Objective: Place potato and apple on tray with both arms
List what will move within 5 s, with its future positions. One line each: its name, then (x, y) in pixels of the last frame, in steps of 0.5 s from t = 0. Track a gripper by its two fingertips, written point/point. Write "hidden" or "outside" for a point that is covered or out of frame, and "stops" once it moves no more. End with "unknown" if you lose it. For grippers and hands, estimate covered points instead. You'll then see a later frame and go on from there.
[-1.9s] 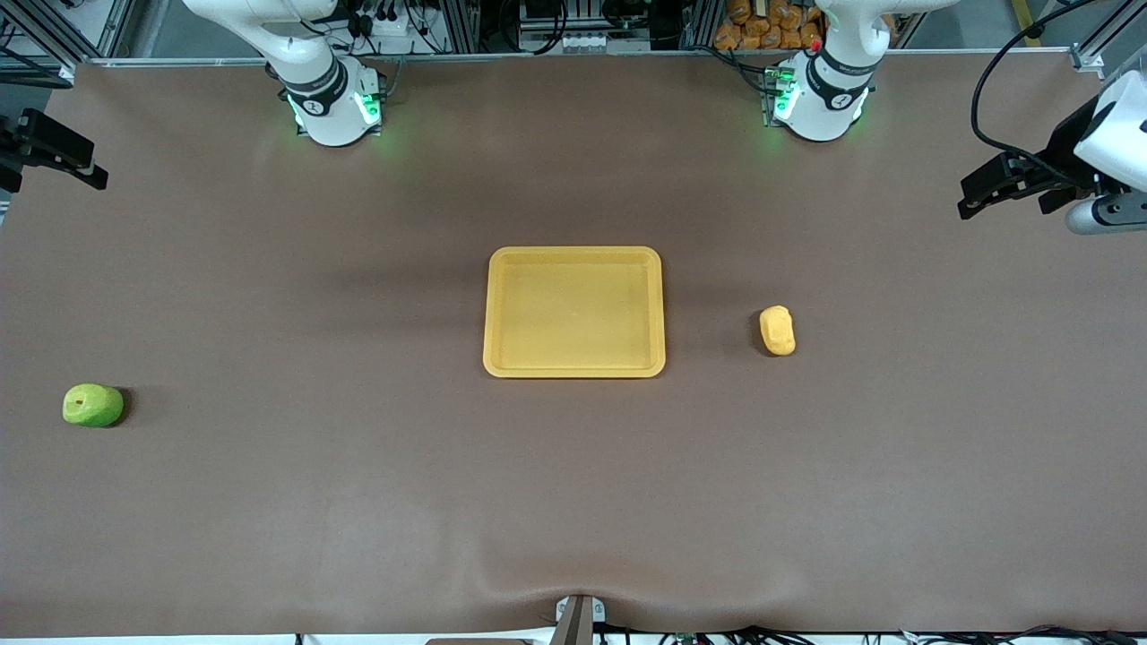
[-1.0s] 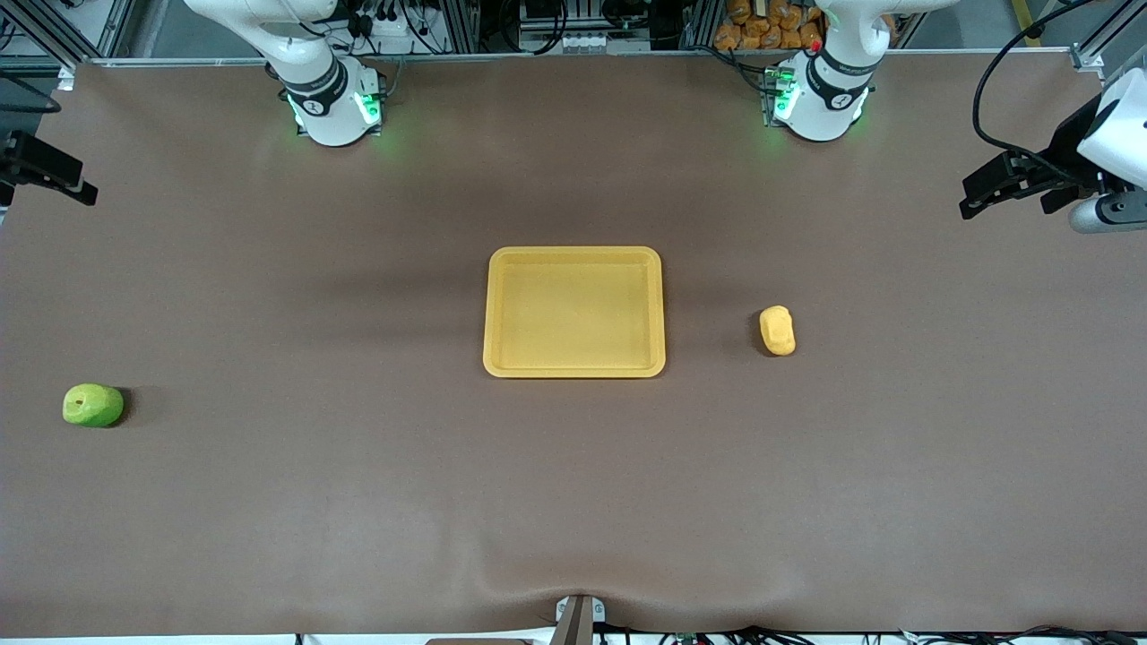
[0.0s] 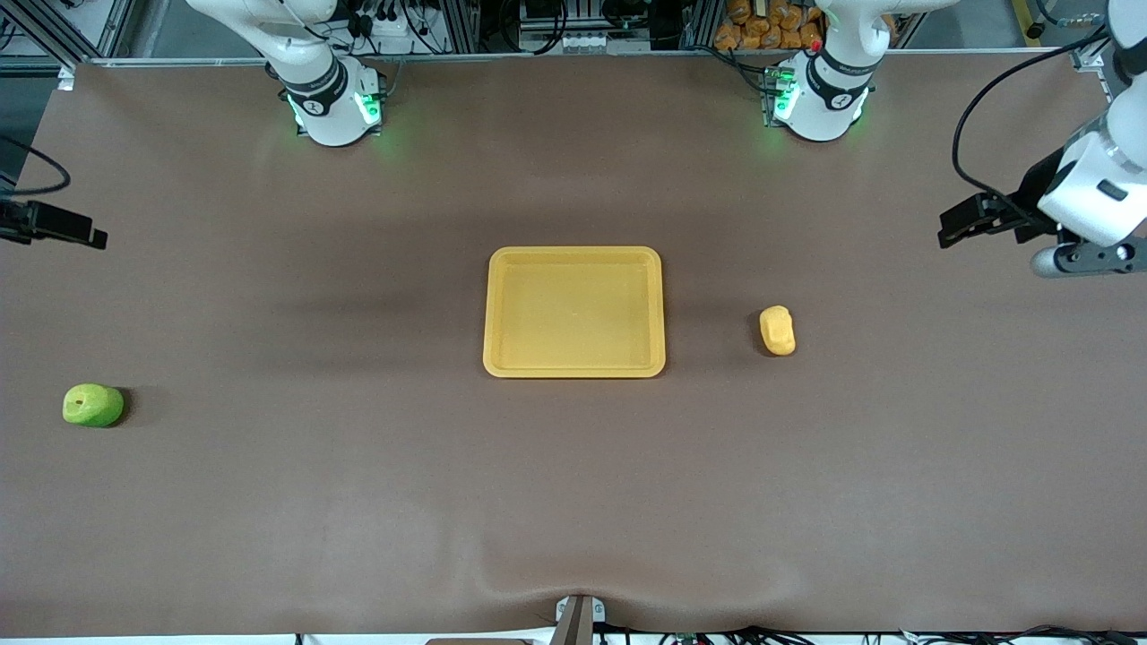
robot's left gripper: (949, 246)/(1020, 240) (911, 277)/(977, 270) (874, 308)/(935, 304) (845, 318)/(901, 314) (813, 319)/(865, 315) (790, 326)/(838, 320) (767, 332)/(812, 326) (761, 335)/(804, 329) (762, 334)/(800, 329) (765, 335)/(790, 332) (761, 339)/(789, 339)
robot's right gripper: (36, 237)/(104, 242) (24, 259)/(94, 267) (34, 284)/(98, 294) (37, 309)/(96, 322) (26, 328)/(84, 339) (22, 353)/(78, 360) (19, 377)/(75, 381) (28, 400)/(84, 401) (36, 402)/(90, 404) (52, 402)/(101, 406) (57, 406)/(105, 410)

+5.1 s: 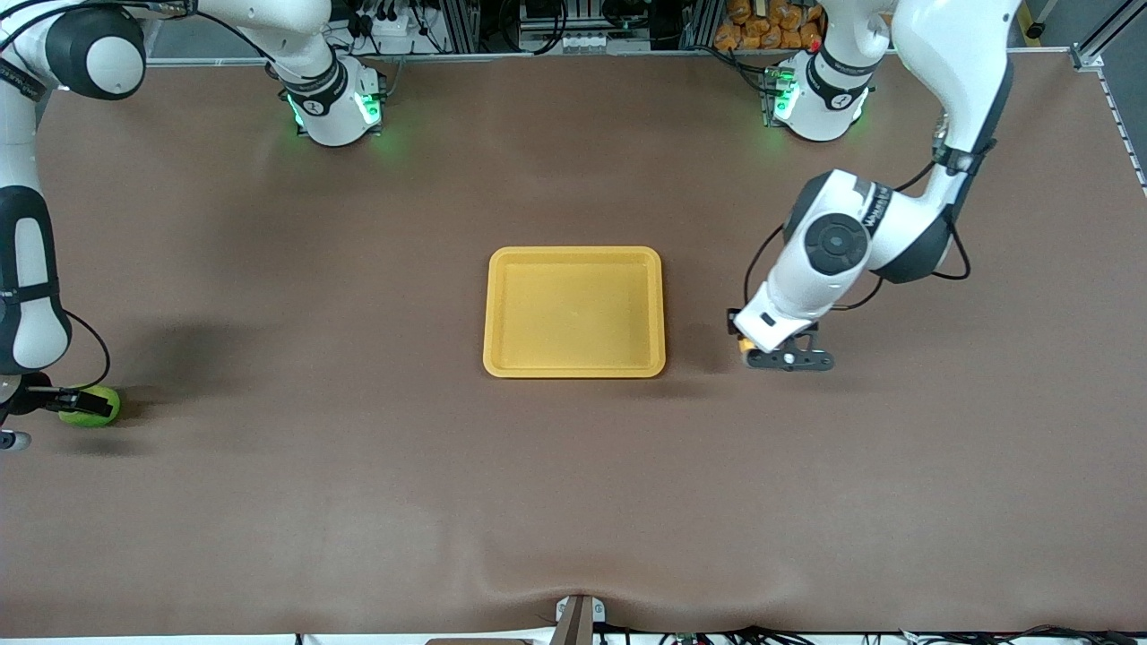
green apple: (90, 405) (97, 402) (98, 393) (96, 383) (102, 368) (116, 356) (138, 345) (195, 336) (240, 325) (293, 319) (344, 315)
yellow potato: (754, 333) hidden hidden hidden hidden hidden hidden (636, 314) stops
robot's left gripper: (748, 338)/(777, 339) (701, 338)/(730, 339) (633, 321)/(661, 321) (622, 318)/(649, 317) (621, 315)/(647, 314) (622, 316)/(649, 315) (620, 328)/(668, 325) (697, 339)/(753, 326) (815, 341)/(877, 324) (890, 304)/(958, 283) (930, 284)/(1002, 265)
robot's right gripper: (58, 406)/(104, 411) (69, 406)/(110, 409) (71, 394)/(112, 396) (70, 391)/(113, 389) (70, 376)/(116, 373) (88, 363)/(135, 362) (111, 351)/(160, 351) (170, 340)/(217, 345) (211, 328)/(258, 336) (270, 319)/(314, 332) (323, 313)/(366, 329)

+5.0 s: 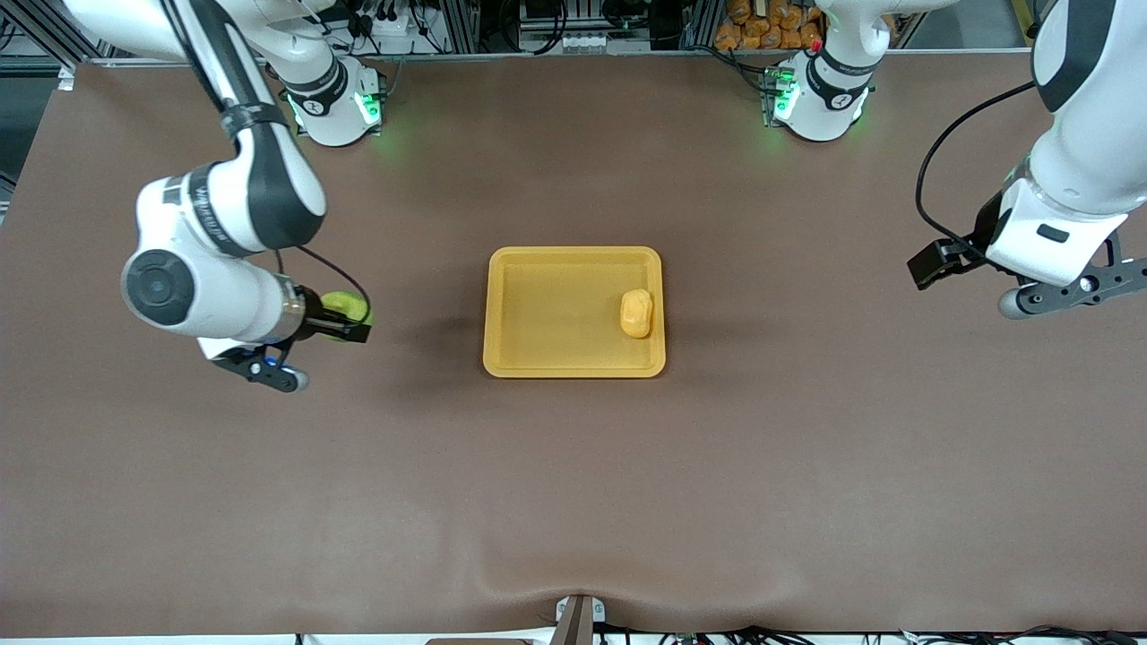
green apple: (341, 315) (393, 306) (436, 299) (474, 304) (503, 306) (517, 306) stops
robot's left gripper: (928, 285)/(1000, 265) (961, 259)/(1034, 247) (972, 230)/(1047, 217) (964, 219)/(1039, 207) (967, 207)/(1043, 196) stops
robot's right gripper: (318, 313)/(362, 329) (368, 302)/(410, 321) (410, 292)/(450, 314) (451, 296)/(488, 319) (481, 297)/(515, 320) (494, 294)/(528, 318) (500, 296)/(533, 319) (502, 298)/(534, 322) (498, 299)/(534, 328) (478, 296)/(514, 327) (426, 297)/(465, 330)

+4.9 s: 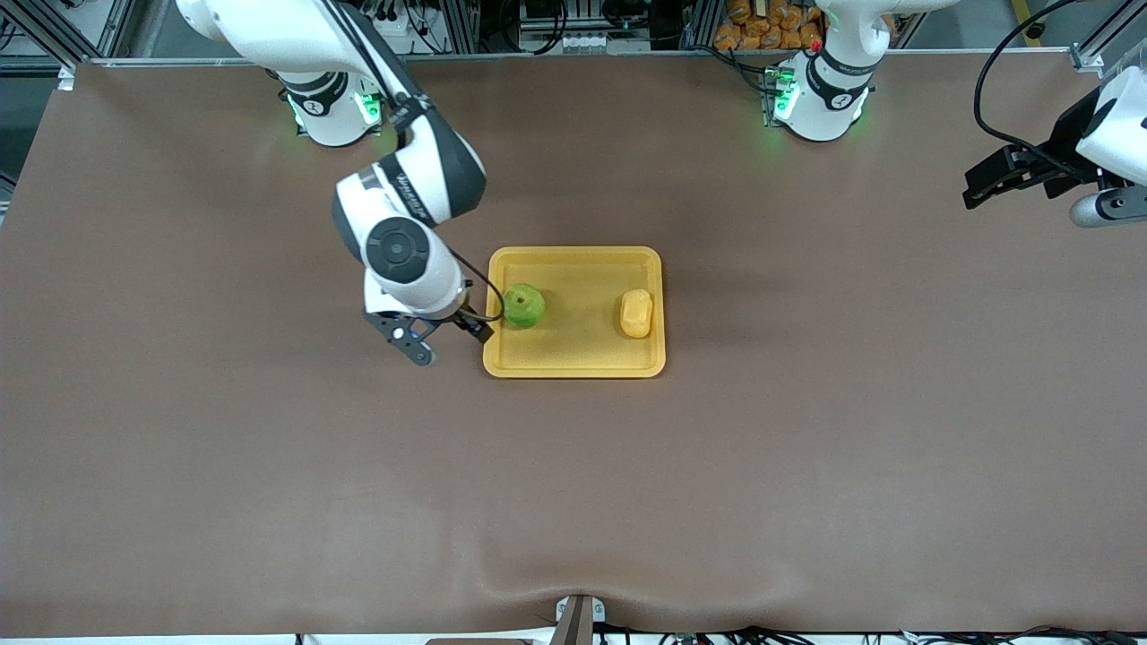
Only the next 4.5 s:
robot's right gripper: (438, 297)/(476, 330) (382, 294)/(424, 328) (321, 291)/(367, 327) (258, 283)/(302, 324) (199, 276)/(248, 315) (119, 273)/(181, 288) (59, 253)/(130, 258) (24, 216)/(101, 222) (51, 205)/(123, 210) (35, 205)/(113, 205)

